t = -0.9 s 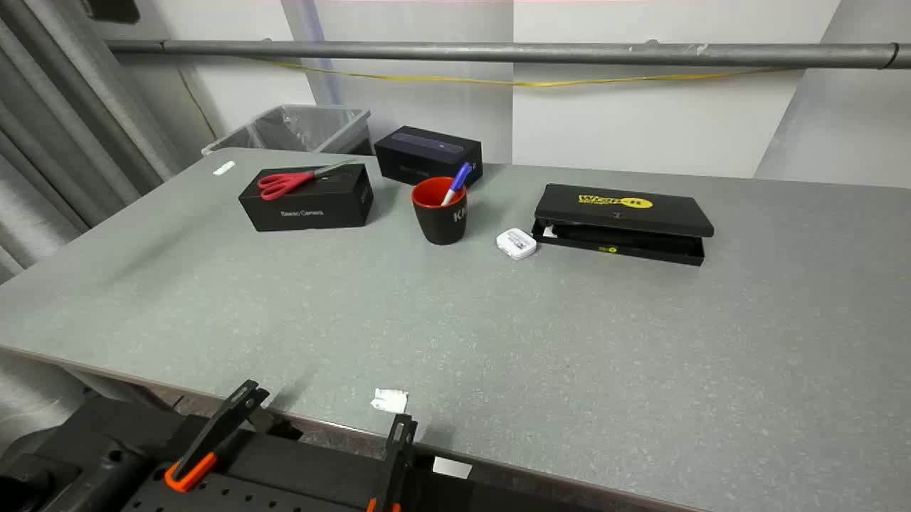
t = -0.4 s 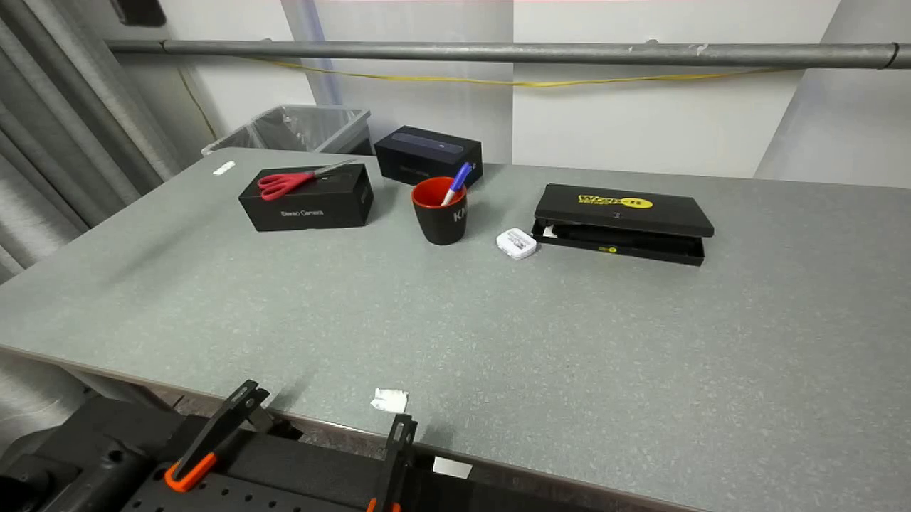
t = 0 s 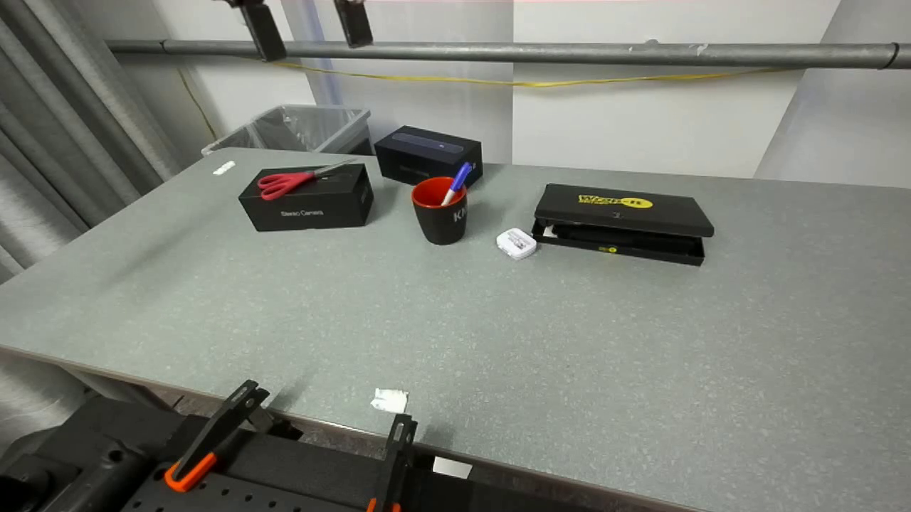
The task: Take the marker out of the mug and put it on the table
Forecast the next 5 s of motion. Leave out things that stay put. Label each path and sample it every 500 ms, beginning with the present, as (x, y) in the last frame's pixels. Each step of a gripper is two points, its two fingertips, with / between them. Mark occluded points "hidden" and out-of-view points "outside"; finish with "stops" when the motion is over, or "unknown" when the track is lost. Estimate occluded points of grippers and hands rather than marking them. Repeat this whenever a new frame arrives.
blue-capped marker: (450, 195) (450, 195) (450, 195) (450, 195) (450, 195) (450, 195) (450, 195) (450, 189) (452, 175) (452, 166) (445, 219)
robot gripper: (273, 58)/(360, 46) (316, 65)/(397, 57) (322, 87)/(394, 82) (356, 157)/(404, 168) (384, 172)/(423, 188) (415, 172)/(449, 186) (443, 170)/(465, 183) (460, 160)/(473, 172) (464, 141)/(475, 152) (467, 126)/(476, 136) (462, 178)/(471, 189)

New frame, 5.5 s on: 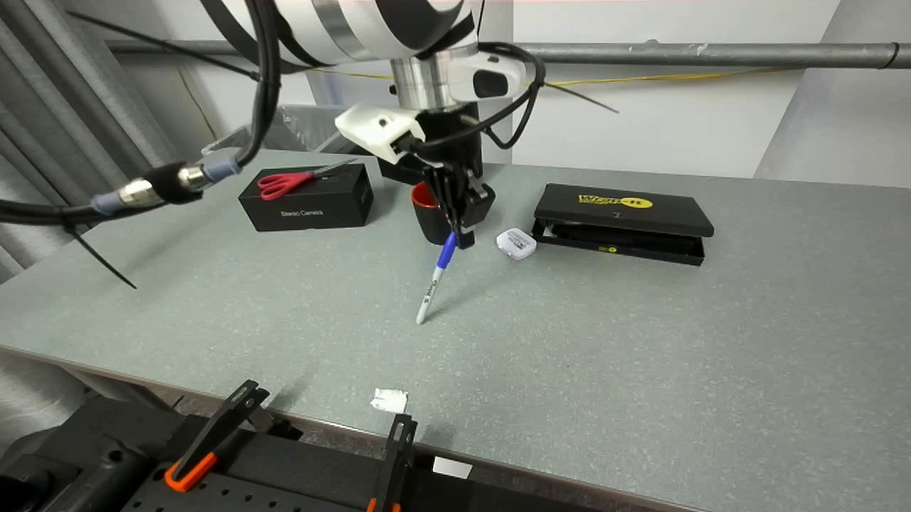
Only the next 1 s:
blue-capped marker: (437, 276) (458, 281) (460, 282)
robot gripper: (457, 235)/(465, 246) (478, 225)/(491, 235) (480, 199)/(506, 217)

